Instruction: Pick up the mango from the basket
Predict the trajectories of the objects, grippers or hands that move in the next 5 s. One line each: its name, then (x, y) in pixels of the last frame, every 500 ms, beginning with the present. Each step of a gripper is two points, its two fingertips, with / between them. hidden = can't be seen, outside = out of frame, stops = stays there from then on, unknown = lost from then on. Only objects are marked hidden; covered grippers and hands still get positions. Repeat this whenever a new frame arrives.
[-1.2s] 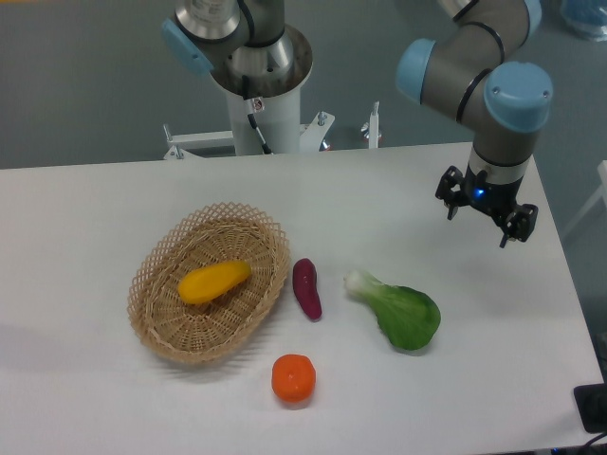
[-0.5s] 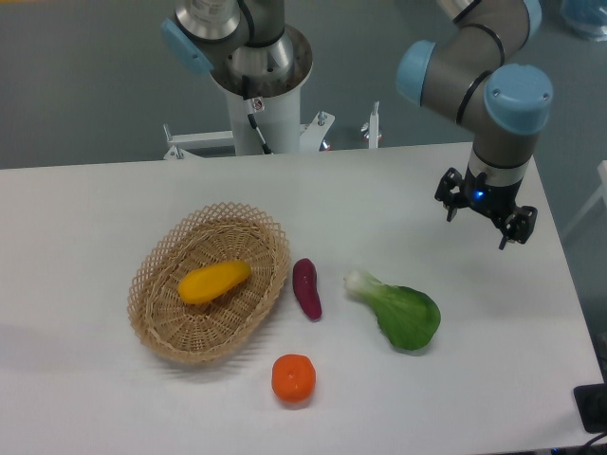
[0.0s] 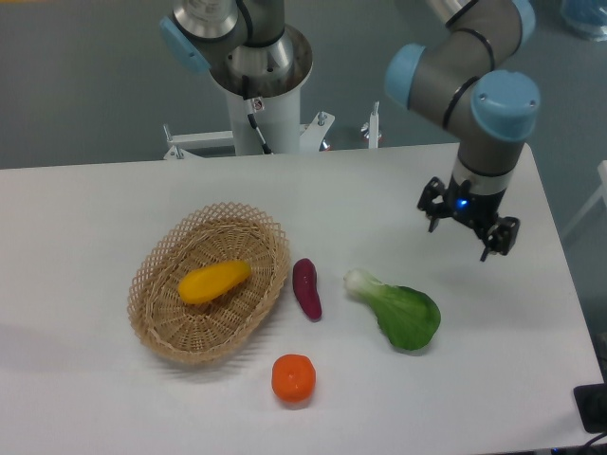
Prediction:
yellow mango: (214, 282) (214, 282) (214, 282) (214, 282) (214, 282) (214, 282) (214, 281) (213, 280) (214, 276) (221, 275) (256, 273)
gripper: (486, 255)/(438, 228) (419, 284)/(372, 256) (333, 277)/(294, 245) (265, 285)/(231, 251) (236, 296)/(205, 260) (226, 299)/(198, 262) (221, 297)/(194, 260) (216, 297)/(189, 260) (209, 292)/(196, 275) (211, 289)/(198, 273) (250, 290)/(234, 275)

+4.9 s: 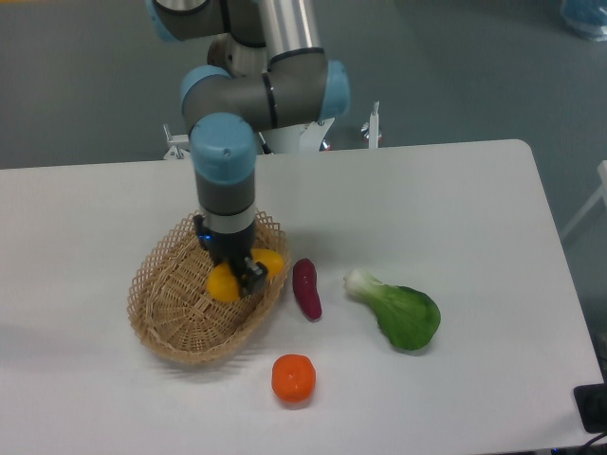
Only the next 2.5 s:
yellow mango: (244, 275) (297, 267) (350, 260) (381, 252) (411, 247) (437, 239)
gripper: (242, 291)/(226, 276) (296, 282)/(278, 269) (354, 275)/(333, 265) (390, 264)/(368, 254) (420, 259)/(397, 249) (445, 251)/(422, 241)

